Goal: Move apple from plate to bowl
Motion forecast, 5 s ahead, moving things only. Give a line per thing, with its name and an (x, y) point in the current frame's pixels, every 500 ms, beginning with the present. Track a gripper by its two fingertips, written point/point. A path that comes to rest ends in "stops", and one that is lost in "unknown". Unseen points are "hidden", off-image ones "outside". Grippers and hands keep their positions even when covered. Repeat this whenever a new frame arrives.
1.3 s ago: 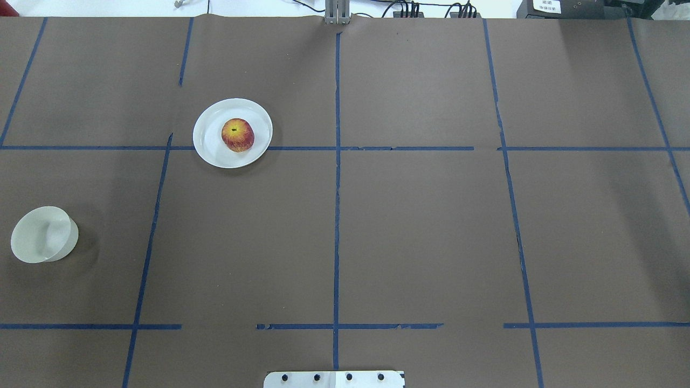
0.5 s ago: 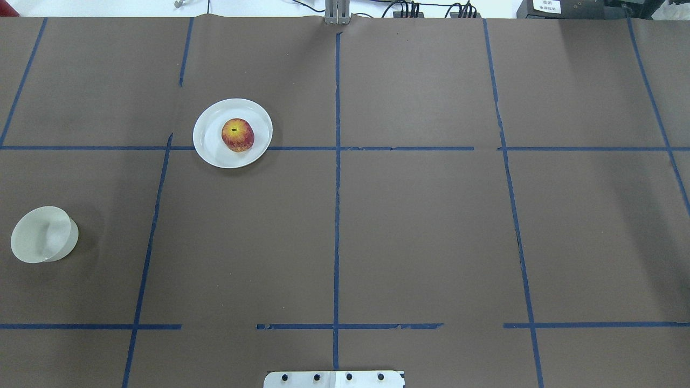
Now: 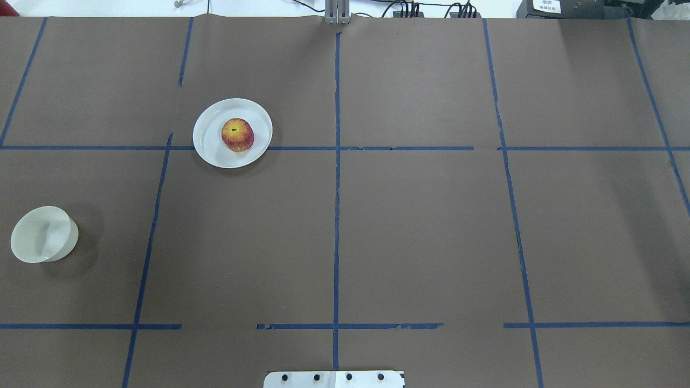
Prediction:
red-yellow apple: (237, 135) (237, 135) (237, 135) (237, 135) (237, 135) (237, 133) (231, 128) (160, 163) (89, 199) (26, 232) (27, 242)
robot's left gripper: outside (99, 148)/(141, 142) (171, 143)/(211, 138) (204, 121)/(241, 115) (216, 129)/(253, 124) (223, 138)/(256, 134) (220, 124)/(247, 120) (137, 143)/(167, 141) (51, 199)/(83, 200) (14, 231)/(47, 230) (16, 242)/(49, 242)

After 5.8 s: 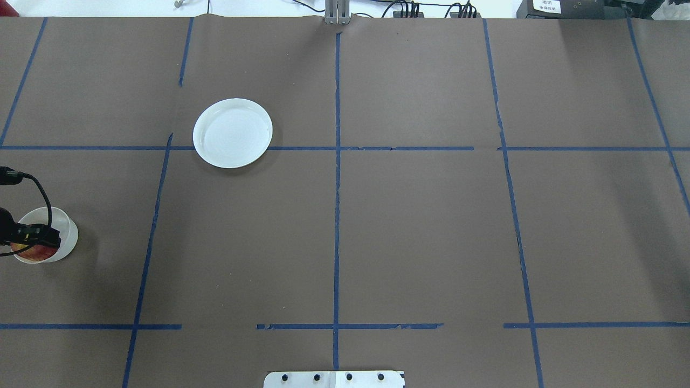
robot's left gripper: (30, 240)/(62, 241) (29, 239)/(65, 240) (11, 248)/(50, 250) outside outside outside outside outside outside outside outside

